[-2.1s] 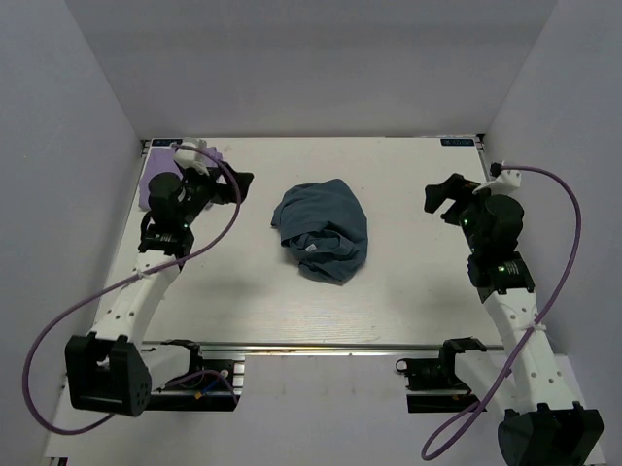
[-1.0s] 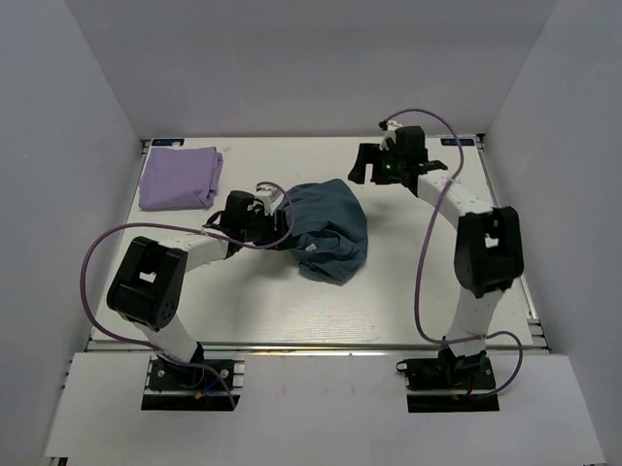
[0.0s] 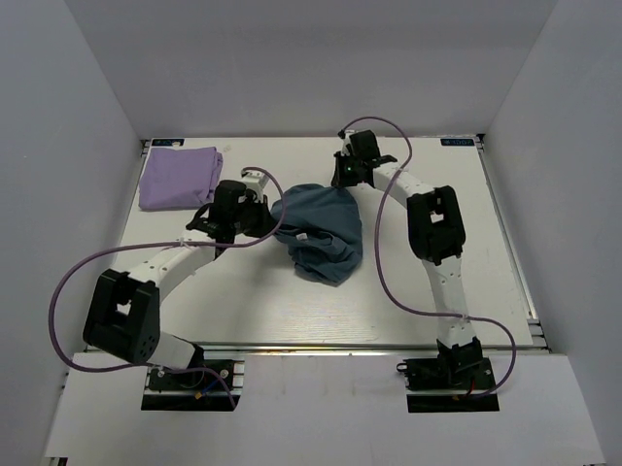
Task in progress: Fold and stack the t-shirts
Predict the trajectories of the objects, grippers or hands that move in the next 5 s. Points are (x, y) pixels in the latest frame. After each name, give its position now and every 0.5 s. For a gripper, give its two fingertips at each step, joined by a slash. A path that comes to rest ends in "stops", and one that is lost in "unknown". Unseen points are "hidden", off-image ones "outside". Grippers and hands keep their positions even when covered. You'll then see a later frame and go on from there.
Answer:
dark teal t-shirt: (322, 230) (312, 176) (356, 179) (364, 224) (339, 228) (327, 225) (324, 224) (323, 224) (322, 224) (318, 222) (316, 222)
robot's left gripper: (276, 225)/(276, 225) (233, 163)/(233, 163) (221, 135)/(221, 135) (202, 154)/(202, 154) (241, 150)/(241, 150) (242, 172)/(242, 172) (220, 172)/(248, 169) (247, 245)/(272, 241) (245, 293)/(271, 290) (254, 302)/(277, 300) (256, 311)/(279, 311)
robot's right gripper: (333, 183)/(333, 183) (403, 104)/(403, 104) (474, 86)/(474, 86) (524, 120)/(524, 120) (418, 129)/(418, 129) (359, 145)/(359, 145) (348, 149)/(375, 147) (398, 242)/(427, 250) (417, 277)/(421, 279) (380, 239)/(380, 239) (341, 228)/(368, 227)

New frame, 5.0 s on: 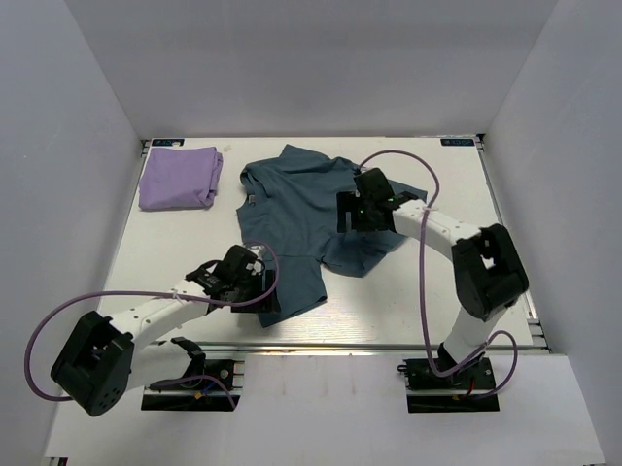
dark teal t-shirt: (316, 222) (316, 222) (317, 221) (318, 211) (338, 191) (336, 193) (335, 248) (336, 278) (328, 278) (326, 274) (331, 260)
robot's left gripper: (257, 310)/(279, 310) (263, 313)/(282, 313) (275, 314)/(275, 314) (267, 249)/(267, 249) (225, 153)/(225, 153) (134, 101)/(134, 101) (64, 100)/(64, 100) (141, 111)/(141, 111) (228, 143)/(228, 143) (230, 136)/(230, 136) (237, 121)/(237, 121)
robot's right gripper: (339, 228)/(366, 227) (354, 240)/(376, 239) (362, 235)/(362, 235) (404, 214)/(404, 214) (470, 157)/(470, 157) (554, 120)/(554, 120) outside (548, 164)/(548, 164) (458, 189)/(458, 189) (447, 180)/(447, 180) (445, 161)/(445, 161)

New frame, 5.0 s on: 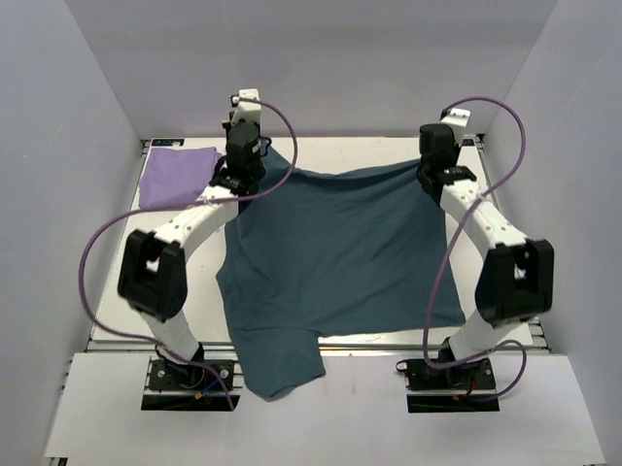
dark teal t-shirt: (330, 261) (337, 239) (338, 238) (339, 249) (340, 256) (339, 259) (338, 260) (338, 258) (337, 235) (328, 216) (328, 216)
robot's left gripper: (236, 122)/(236, 122) (262, 125)/(262, 125) (257, 150)/(257, 150) (253, 189)/(253, 189) (250, 211)/(250, 211) (247, 266)/(256, 265) (242, 228)/(268, 223) (257, 213)/(281, 207) (255, 186)/(278, 178) (249, 177)/(272, 172) (239, 232)/(266, 229)
robot's right gripper: (445, 162)/(445, 162) (440, 148)/(440, 148) (439, 155)/(439, 155) (445, 178)/(445, 178) (451, 189)/(451, 189) (442, 215)/(463, 219) (425, 207)/(452, 213) (405, 202)/(429, 208) (413, 180)/(435, 187) (412, 162)/(436, 167) (432, 217)/(458, 232)

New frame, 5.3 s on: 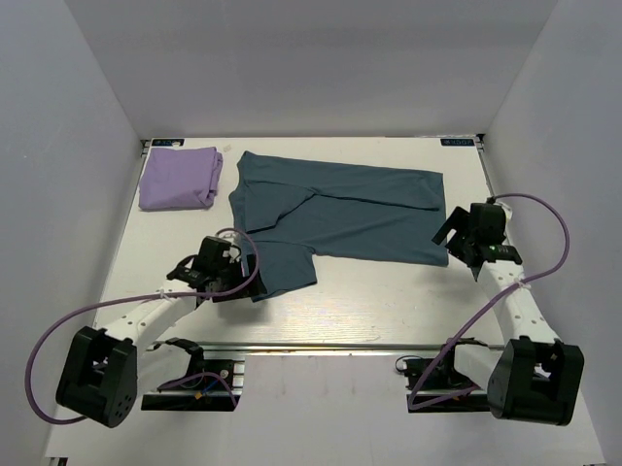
dark teal t-shirt: (328, 216) (329, 215) (329, 215) (332, 212) (337, 207) (338, 200) (337, 195) (336, 194) stops
robot's left gripper: (238, 295)/(265, 291) (260, 295)/(260, 295) (264, 291)/(264, 291) (277, 256)/(277, 256) (276, 217)/(276, 217) (273, 174)/(273, 174) (276, 155)/(276, 155) (253, 168)/(277, 162) (279, 182)/(301, 183) (293, 185)/(314, 187) (307, 164)/(327, 169)
robot's right gripper: (440, 238)/(466, 255) (440, 246)/(465, 263) (435, 261)/(447, 270) (437, 262)/(437, 262) (438, 243)/(438, 243) (439, 217)/(439, 217) (437, 194)/(437, 194) (423, 178)/(445, 187) (400, 185)/(423, 192) (389, 199)/(411, 206) (388, 198)/(410, 206)

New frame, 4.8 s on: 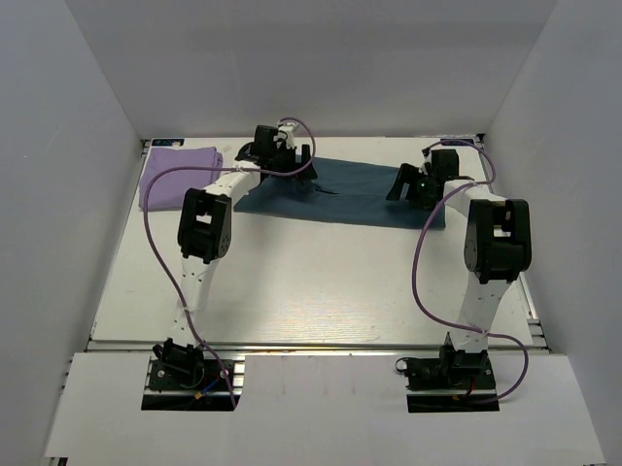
dark teal t-shirt: (337, 190) (338, 189) (339, 189) (345, 194) (346, 210) (325, 233) (325, 233) (325, 233) (325, 233) (325, 233) (326, 227)
robot's left gripper: (296, 174)/(316, 177) (324, 168)/(340, 175) (313, 148)/(334, 152) (269, 162)/(295, 159) (292, 159)/(315, 157) (329, 156)/(348, 154) (325, 156)/(346, 156) (275, 216)/(300, 218) (273, 302)/(295, 305) (287, 320)/(300, 322) (296, 314)/(296, 314)
robot's right gripper: (388, 198)/(411, 205) (388, 198)/(411, 206) (395, 178)/(419, 185) (399, 179)/(422, 186) (383, 238)/(408, 245) (317, 320)/(336, 308) (317, 298)/(337, 279) (347, 312)/(375, 307) (348, 320)/(373, 320) (352, 321)/(360, 321) (357, 315)/(357, 315)

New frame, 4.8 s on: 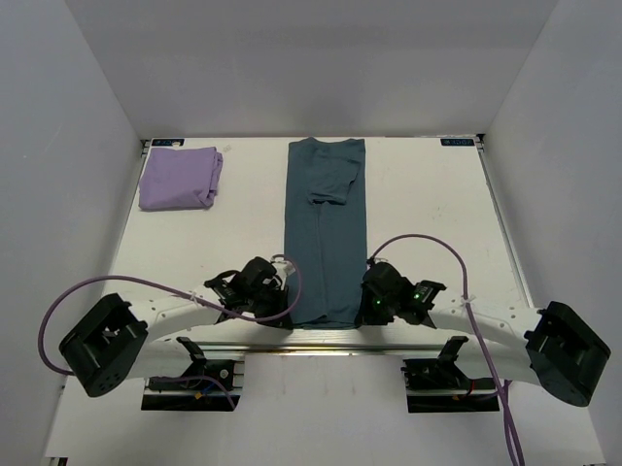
dark teal t-shirt: (326, 233) (326, 220) (327, 206) (327, 201) (327, 198) (327, 197) (327, 197) (327, 197) (327, 197) (327, 197) (324, 204)
robot's left gripper: (292, 327)/(292, 327) (306, 281)/(306, 281) (301, 232)/(301, 232) (294, 214)/(294, 214) (295, 206)/(295, 206) (278, 169)/(301, 165) (271, 221)/(295, 219) (256, 223)/(282, 223) (265, 238)/(289, 240) (281, 245)/(298, 248) (291, 252)/(291, 252)
robot's right gripper: (356, 321)/(356, 321) (355, 280)/(355, 280) (358, 233)/(358, 233) (357, 211)/(357, 211) (353, 202)/(353, 203) (345, 156)/(365, 165) (319, 200)/(339, 201) (301, 192)/(321, 193) (329, 207)/(352, 209) (349, 248)/(371, 251) (360, 253)/(360, 253)

